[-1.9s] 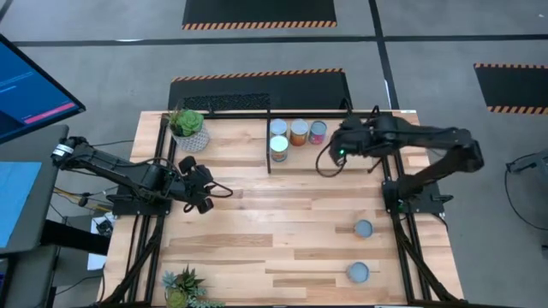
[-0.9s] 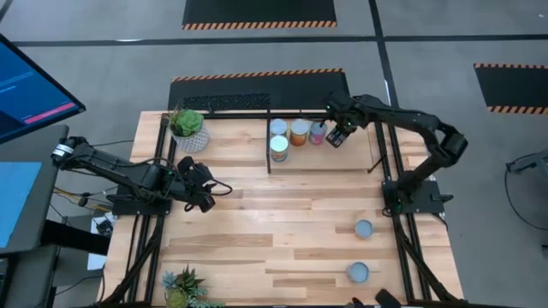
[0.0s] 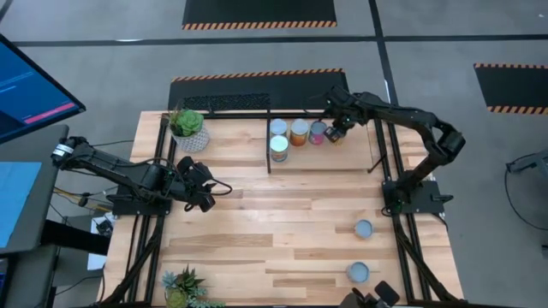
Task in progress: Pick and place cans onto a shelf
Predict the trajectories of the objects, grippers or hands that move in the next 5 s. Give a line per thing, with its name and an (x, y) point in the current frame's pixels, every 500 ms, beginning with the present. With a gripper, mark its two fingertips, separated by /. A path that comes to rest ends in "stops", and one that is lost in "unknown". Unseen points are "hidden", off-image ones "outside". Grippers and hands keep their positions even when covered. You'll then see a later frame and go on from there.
robot's right gripper: (338, 126)/(341, 123) (338, 126)/(341, 123) (337, 119)/(341, 116) (325, 157)/(328, 153) (344, 212)/(347, 207) (356, 220)/(360, 217) (356, 227)/(361, 226) (359, 228)/(364, 227) (355, 230)/(360, 230) (357, 228)/(361, 228) (340, 223)/(340, 223)

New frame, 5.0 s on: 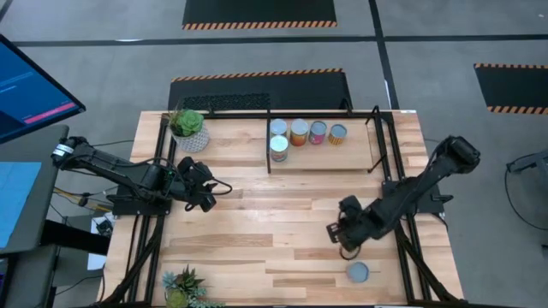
robot's right gripper: (340, 223)/(340, 223) (343, 176)/(343, 176) (348, 150)/(348, 150) (352, 158)/(352, 157) (351, 158)/(353, 155) (345, 164)/(347, 161) (353, 162)/(355, 160) (354, 151)/(357, 149) (352, 146)/(354, 144) (355, 156)/(358, 154) (342, 193)/(345, 189)

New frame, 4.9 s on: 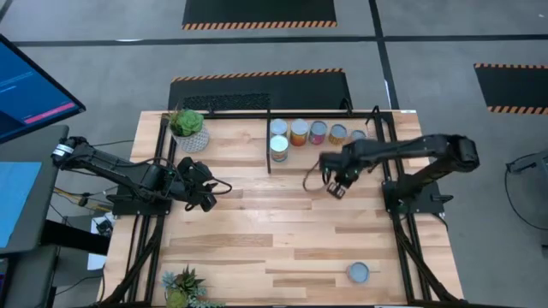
pink and blue can: (358, 272) (358, 272) (358, 272) (358, 272) (355, 270) (347, 264) (330, 219) (327, 177) (334, 165) (340, 155) (338, 155)
robot's right gripper: (343, 182)/(345, 179) (359, 240)/(362, 237) (367, 270)/(372, 267) (362, 269)/(370, 264) (361, 270)/(367, 266) (354, 258)/(355, 258) (328, 211)/(328, 210) (335, 167)/(335, 166) (348, 153)/(348, 153) (344, 152)/(345, 152) (343, 152)/(345, 151)

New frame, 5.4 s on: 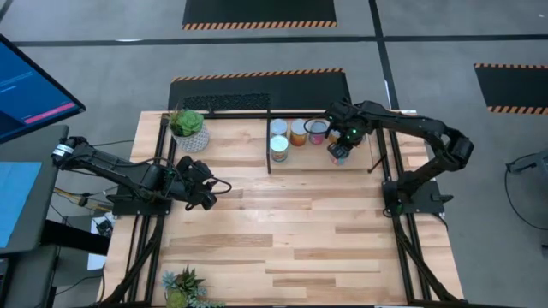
robot's right gripper: (344, 148)/(347, 145) (344, 145)/(346, 143) (343, 143)/(346, 142) (320, 165)/(321, 162) (309, 214)/(310, 211) (304, 223)/(305, 220) (304, 223)/(305, 219) (322, 183)/(324, 180) (351, 149)/(353, 146) (352, 153)/(351, 150) (360, 152)/(360, 149)

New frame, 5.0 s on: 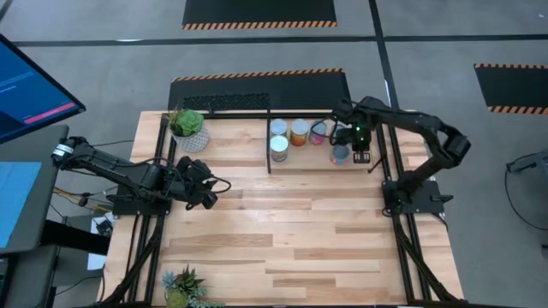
robot's right gripper: (360, 152)/(360, 149) (359, 154)/(359, 151) (359, 150)/(359, 147) (359, 146)/(359, 143) (359, 144)/(359, 141) (345, 160)/(347, 157) (342, 184)/(343, 181) (332, 198)/(331, 194) (321, 207)/(320, 202) (321, 166)/(321, 162) (317, 124)/(319, 121)

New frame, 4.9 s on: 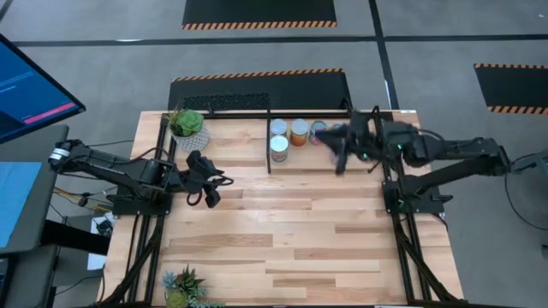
robot's right gripper: (314, 137)/(315, 133) (326, 115)/(328, 112) (334, 129)/(337, 128) (338, 138)/(339, 138) (339, 141)/(340, 140) (339, 142)/(340, 141) (340, 142)/(341, 142) (339, 140)/(340, 140) (340, 139)/(341, 138) (339, 146)/(339, 146) (342, 170)/(342, 169)

